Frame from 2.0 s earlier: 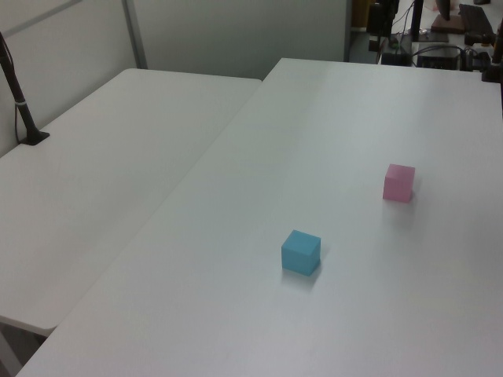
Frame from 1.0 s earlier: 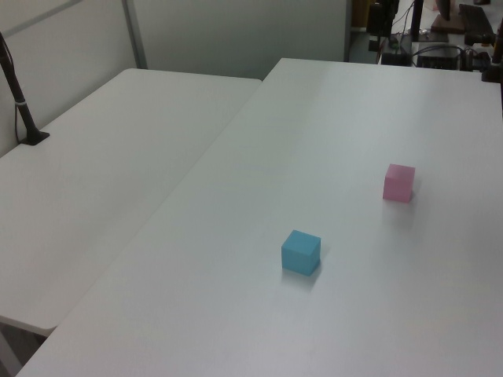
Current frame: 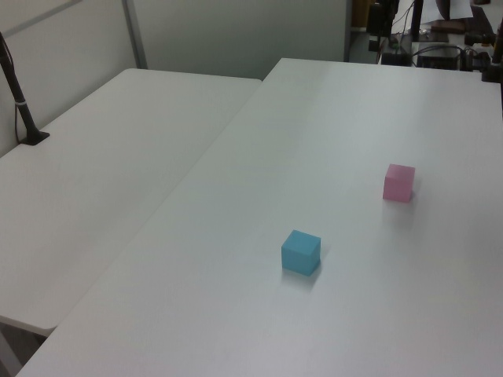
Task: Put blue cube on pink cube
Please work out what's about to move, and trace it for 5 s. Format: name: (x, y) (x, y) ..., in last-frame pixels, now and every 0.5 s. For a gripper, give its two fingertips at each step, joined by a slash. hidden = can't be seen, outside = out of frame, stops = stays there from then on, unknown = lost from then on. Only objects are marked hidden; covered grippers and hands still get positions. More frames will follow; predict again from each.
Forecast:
gripper: (385, 38)/(374, 52) (385, 38)/(374, 52) (385, 38)/(374, 52) (385, 38)/(374, 52) (384, 41)/(373, 55) (383, 41)/(372, 55) (385, 41)/(375, 55) (396, 44)/(388, 59) (362, 74)/(353, 86) (327, 153)/(314, 171) (318, 204)/(302, 227)

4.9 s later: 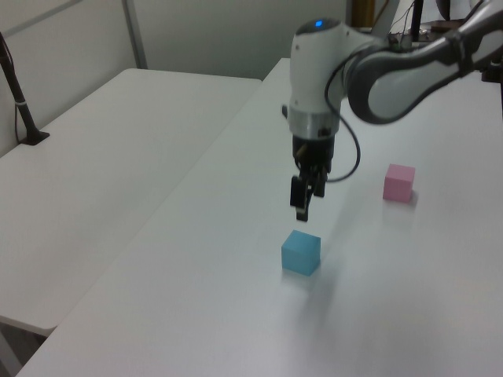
blue cube: (301, 252) (301, 252) (301, 252) (300, 249) (299, 215) (321, 138) (346, 77) (367, 69) (397, 84) (403, 116) (405, 139)
gripper: (319, 198)/(303, 220) (315, 221)/(299, 244) (313, 229)/(296, 253) (306, 240)/(296, 255) (301, 214)/(291, 227) (323, 128)/(311, 138) (352, 69)/(342, 77) (369, 63)/(361, 70) (401, 74)/(395, 83) (406, 113)/(401, 123) (407, 132)/(402, 143)

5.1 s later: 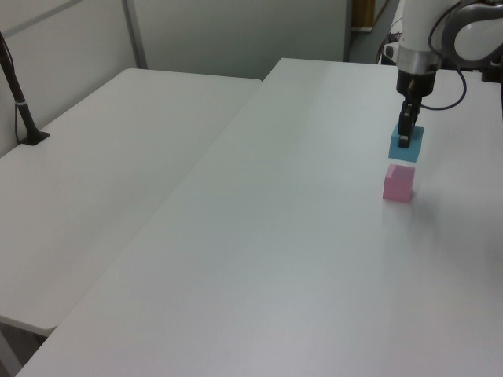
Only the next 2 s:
blue cube: (406, 144) (406, 155) (402, 162) stops
gripper: (408, 136)/(404, 147) (408, 147)/(404, 158) (404, 153)/(400, 166) (405, 134)/(397, 154) (408, 40)/(393, 54)

